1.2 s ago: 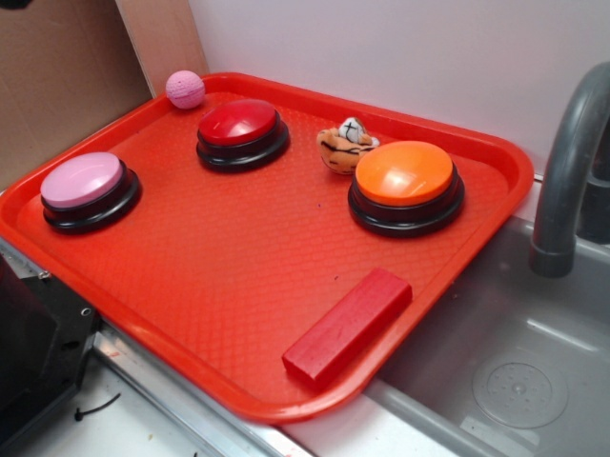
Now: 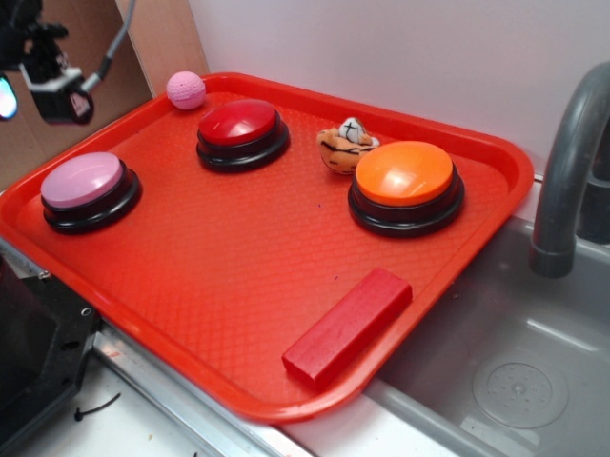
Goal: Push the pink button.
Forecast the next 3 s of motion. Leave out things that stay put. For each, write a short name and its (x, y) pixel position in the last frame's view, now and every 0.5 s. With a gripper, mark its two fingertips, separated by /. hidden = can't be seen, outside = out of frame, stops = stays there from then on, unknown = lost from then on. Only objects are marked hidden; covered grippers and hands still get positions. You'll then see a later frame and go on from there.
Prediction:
robot's right gripper: (20, 117)/(82, 121) (49, 156)/(108, 165) (73, 164)/(130, 174) (67, 161)/(125, 173) (41, 125)/(103, 132) (20, 99)/(86, 106) (2, 72)/(70, 77)

